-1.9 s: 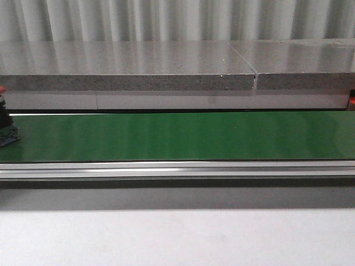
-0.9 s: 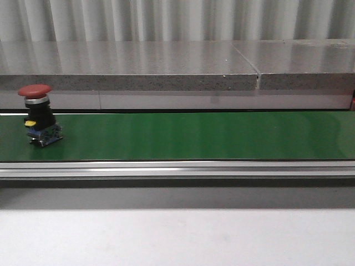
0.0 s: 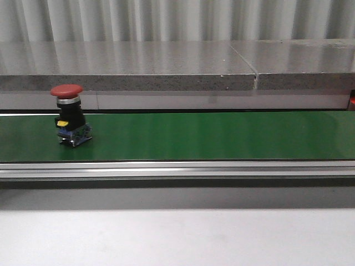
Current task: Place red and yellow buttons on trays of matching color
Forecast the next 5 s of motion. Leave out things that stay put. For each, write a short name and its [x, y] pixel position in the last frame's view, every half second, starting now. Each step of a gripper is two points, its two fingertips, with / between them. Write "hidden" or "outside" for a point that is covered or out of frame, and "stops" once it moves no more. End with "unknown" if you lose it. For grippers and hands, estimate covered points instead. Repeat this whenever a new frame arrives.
red push button: [71, 115] [90, 115] [111, 115] [131, 115] [152, 114] [172, 114] [190, 114] [212, 109] [237, 86] [277, 65] [353, 57]
yellow push button: hidden hidden hidden hidden [9, 112] [18, 112] [34, 112] [53, 112] [71, 112] [90, 112] [107, 111]
robot's right gripper: outside outside outside outside outside outside [269, 25]/[307, 24] [211, 80]/[245, 76] [210, 105]/[228, 102] [260, 44]/[279, 44] outside

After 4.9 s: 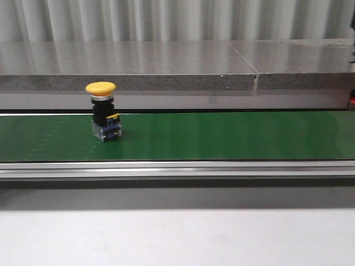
yellow push button: [104, 111] [122, 111] [141, 111] [160, 111] [178, 111] [196, 111] [214, 110] [234, 110] [253, 110] [273, 109] [285, 101]
robot's right gripper: outside outside outside outside outside outside outside outside [298, 13]/[337, 17] [276, 71]/[310, 70] [274, 94]/[293, 93]

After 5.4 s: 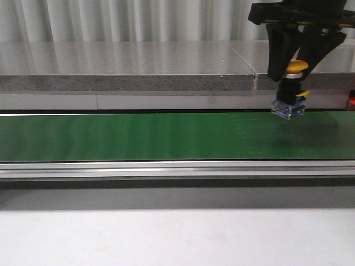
yellow push button: [291, 89] [341, 65] hidden hidden hidden hidden hidden hidden hidden hidden hidden
robot's right gripper: [274, 74]/[296, 75] [326, 49]/[351, 51] outside outside outside outside outside outside outside outside outside

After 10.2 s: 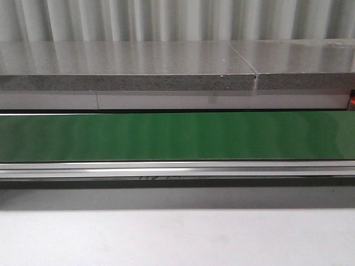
red push button: hidden hidden [4, 125] [12, 119] [25, 114] [42, 114] [59, 114] [78, 113] [97, 113] [115, 113] [134, 113]

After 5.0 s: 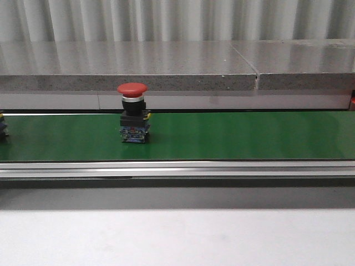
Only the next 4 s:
red push button: [134, 113] [151, 113] [169, 113] [187, 112] [206, 112] [222, 105] [284, 74] [348, 49] hidden
yellow push button: [3, 125] [12, 121] [22, 117] [35, 114] [53, 114] [72, 113] [92, 113] [111, 113] [131, 113]
robot's right gripper: outside outside [348, 22]/outside [241, 47]/[281, 49] [196, 88]/[232, 86] [205, 100]/[225, 97] [269, 49]/[290, 49] outside outside

